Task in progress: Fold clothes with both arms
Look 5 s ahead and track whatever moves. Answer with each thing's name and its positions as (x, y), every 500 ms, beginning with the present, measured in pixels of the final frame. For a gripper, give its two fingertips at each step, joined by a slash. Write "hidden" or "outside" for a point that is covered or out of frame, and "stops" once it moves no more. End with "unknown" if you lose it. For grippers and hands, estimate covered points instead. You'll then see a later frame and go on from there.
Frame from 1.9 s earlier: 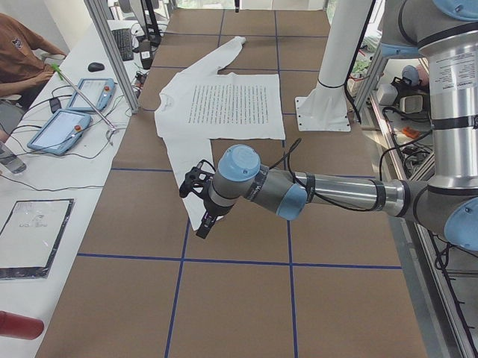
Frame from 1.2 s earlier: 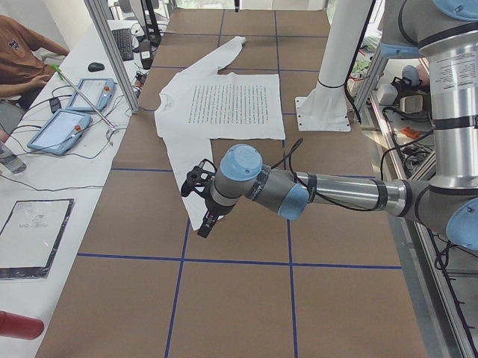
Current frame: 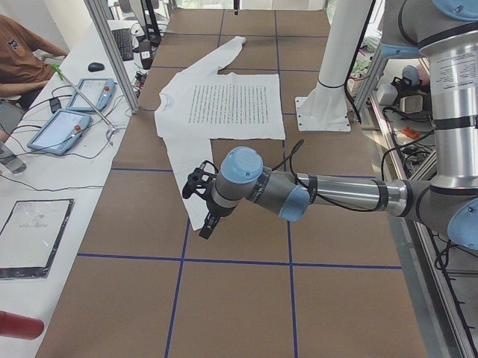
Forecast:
robot's right gripper: (237, 16)/(239, 10) (233, 28)/(237, 23) (234, 36)/(238, 31) (235, 38)/(239, 33) (234, 39)/(237, 35) (236, 39)/(236, 38) (233, 38)/(233, 38) (228, 37)/(228, 36) (213, 40)/(213, 40) (203, 58)/(203, 58) (198, 91)/(198, 91)

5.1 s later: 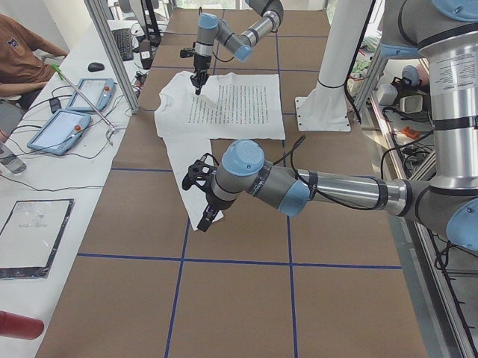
robot's left gripper: (202, 226)/(215, 203) (202, 226)/(215, 203) (202, 226)/(216, 203) (202, 226)/(215, 203) (193, 233)/(202, 209) (192, 234)/(198, 211) (206, 224)/(208, 204) (217, 220)/(218, 204) (219, 219)/(220, 207) (219, 208)/(219, 208) (218, 209)/(219, 207)
robot's right gripper: (198, 96)/(198, 96) (204, 108)/(204, 108) (202, 113)/(204, 112) (199, 106)/(207, 105) (211, 75)/(218, 74) (217, 46)/(225, 45) (221, 39)/(227, 36) stops

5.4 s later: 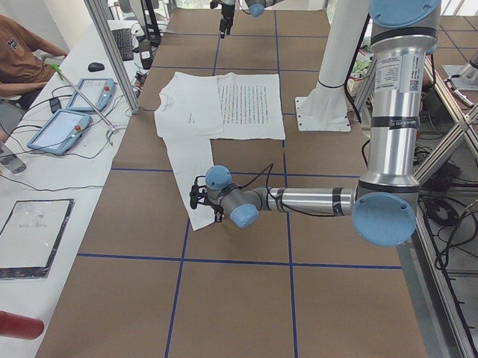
white long-sleeved shirt: (211, 125) (211, 125) (211, 125) (211, 125) (211, 125) (211, 124) (213, 120) (215, 114) (218, 107) stops
robot's left gripper: (219, 218)/(220, 207) (219, 220)/(219, 209) (218, 221)/(219, 210) (219, 220)/(220, 209) (221, 218)/(221, 212) (219, 206)/(220, 205) (208, 150)/(208, 150) (216, 94)/(216, 93) (220, 68)/(220, 68) (228, 64)/(228, 63) (231, 65)/(230, 62)

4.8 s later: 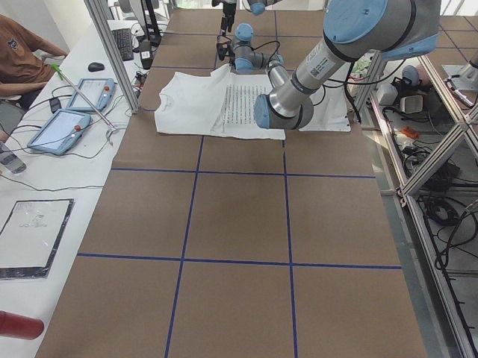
robot's left gripper: (231, 65)/(230, 64) (233, 67)/(230, 55) (236, 77)/(235, 61) (232, 94)/(234, 79) (228, 100)/(231, 85) (228, 100)/(232, 84) (229, 100)/(232, 84) (228, 99)/(232, 84) (230, 100)/(232, 84) (230, 101)/(233, 85) (239, 109)/(239, 93)
robot's right gripper: (224, 37)/(229, 33) (224, 36)/(229, 33) (226, 42)/(232, 39) (238, 59)/(245, 56) (253, 71)/(261, 68) (265, 73)/(273, 70) (271, 75)/(278, 71) (273, 76)/(280, 72) (274, 77)/(280, 73) (276, 77)/(278, 75) (277, 75)/(278, 75)

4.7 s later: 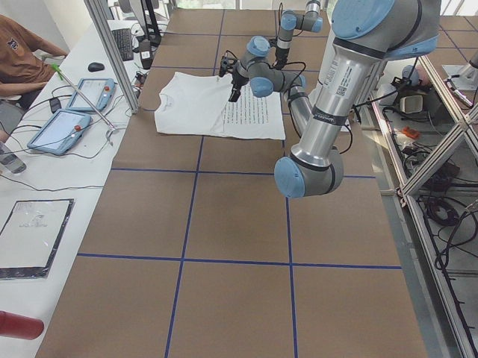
white long-sleeved shirt: (220, 106) (220, 106) (220, 106) (220, 105) (220, 105) (220, 105) (221, 105) (221, 105) (223, 105) (227, 106) (231, 106)
robot's left gripper: (230, 102)/(233, 86) (254, 118)/(251, 102) (281, 130)/(275, 118) (284, 137)/(278, 127) (284, 140)/(279, 132) (285, 141)/(281, 135) (285, 139)/(284, 137) (285, 135)/(285, 135) (288, 131)/(288, 131) (293, 133)/(293, 133) (300, 129)/(300, 129)
robot's right gripper: (277, 76)/(277, 76) (278, 74)/(278, 74) (279, 72)/(279, 72) (279, 72)/(279, 72) (279, 72)/(279, 72) (279, 72)/(279, 72) (279, 72)/(279, 72) (279, 72)/(279, 72) (282, 72)/(282, 72) (286, 72)/(286, 72) (290, 72)/(291, 72)

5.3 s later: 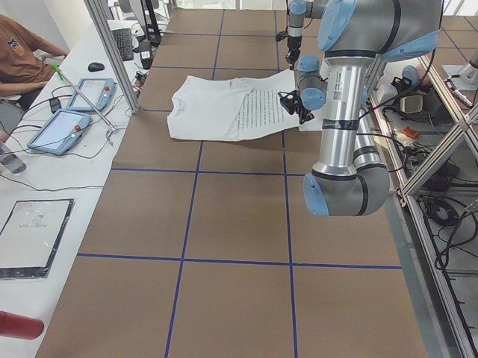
white long-sleeved shirt: (233, 107) (225, 107) (217, 107) (212, 106) (209, 106) (205, 105) (203, 106) stops
robot's left gripper: (301, 123)/(301, 123) (282, 107)/(282, 107) (249, 105)/(249, 104) (218, 114)/(218, 114) (198, 119)/(198, 119) (185, 123)/(185, 123) (181, 128)/(181, 128) (181, 130)/(181, 130) (179, 131)/(179, 131) (179, 132)/(178, 128) (178, 122)/(177, 114)
robot's right gripper: (291, 70)/(291, 70) (277, 61)/(277, 61) (251, 55)/(251, 55) (227, 55)/(227, 55) (211, 57)/(212, 57) (201, 63)/(201, 63) (194, 68)/(194, 68) (191, 69)/(191, 69) (190, 70)/(190, 70) (187, 72)/(191, 69) (196, 71)/(204, 66)

